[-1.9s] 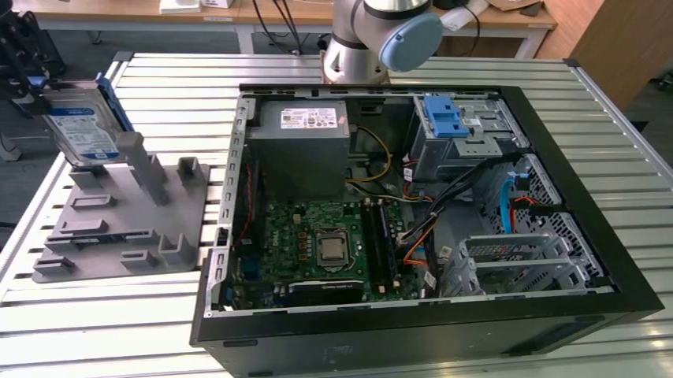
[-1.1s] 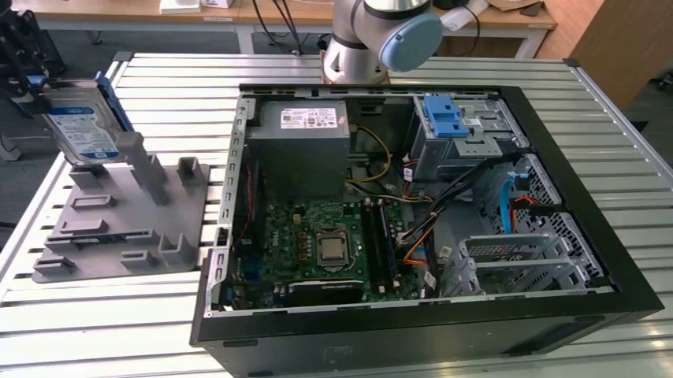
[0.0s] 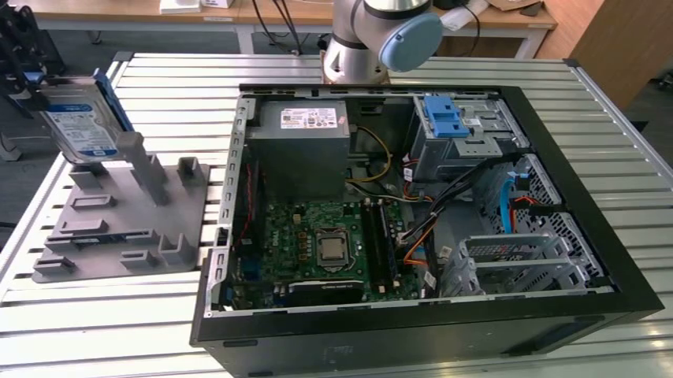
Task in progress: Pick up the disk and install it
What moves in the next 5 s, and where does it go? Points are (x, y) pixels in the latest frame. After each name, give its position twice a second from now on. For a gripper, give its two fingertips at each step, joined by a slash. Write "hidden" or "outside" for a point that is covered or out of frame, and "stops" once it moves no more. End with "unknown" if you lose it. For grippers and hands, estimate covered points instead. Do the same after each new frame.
hard disk in blue caddy: (84, 119) (83, 117) (82, 115) (81, 112) (80, 110) (78, 108) (77, 105) (75, 101) (73, 97) (70, 93) (69, 91)
black robot gripper: (40, 107)/(47, 92) (39, 106)/(47, 91) (38, 103)/(45, 88) (36, 100)/(43, 85) (33, 97)/(41, 82) (31, 94)/(39, 80) (29, 91)/(36, 76) (25, 86)/(33, 72) (22, 82)/(30, 67) (19, 78)/(27, 63) (17, 75)/(26, 61)

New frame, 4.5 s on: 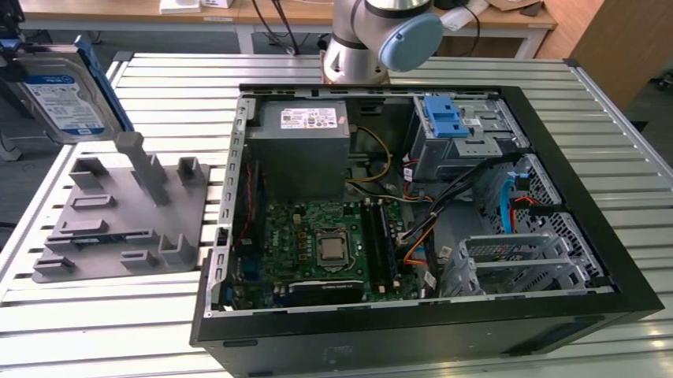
hard disk in blue caddy: (70, 93) (69, 91) (68, 89) (66, 86) (66, 86) (66, 86) (65, 84) (61, 79) (55, 70) (49, 60) (43, 49)
black robot gripper: (19, 78)/(27, 63) (17, 75)/(26, 61) (15, 73)/(24, 58) (13, 69)/(21, 55) (13, 69)/(21, 55) (13, 69)/(21, 55) (11, 67)/(20, 53) (6, 60)/(15, 46) outside outside outside

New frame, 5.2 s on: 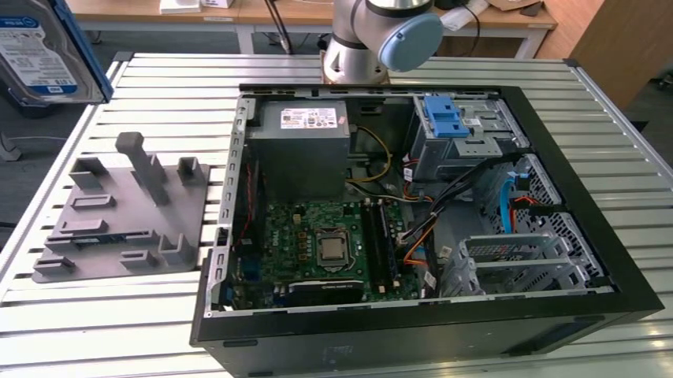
hard disk in blue caddy: (40, 45) (35, 38) (31, 31) (26, 24) (29, 24) (31, 23) (40, 23) (50, 23) (60, 23) (70, 23) (78, 23)

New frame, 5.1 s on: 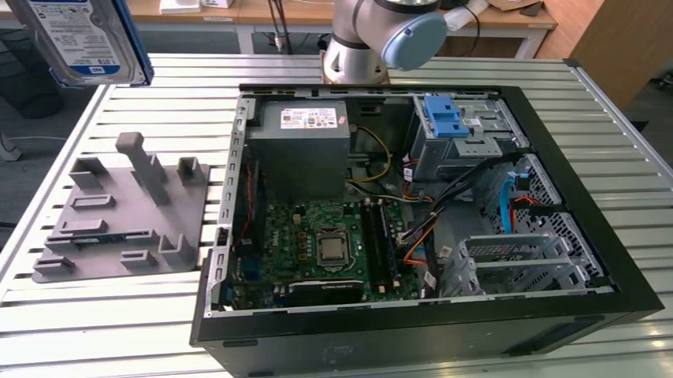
hard disk in blue caddy: (80, 23) (90, 23) (99, 23) (108, 23) (116, 23) (124, 23) (133, 23) (138, 23) (142, 23) (147, 23) (152, 23)

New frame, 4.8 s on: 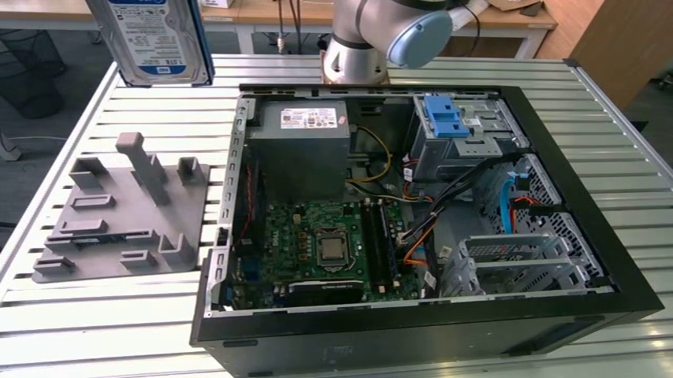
hard disk in blue caddy: (149, 23) (156, 23) (163, 23) (171, 23) (177, 23) (187, 23) (199, 24) (211, 24) (223, 24) (228, 29) (234, 33)

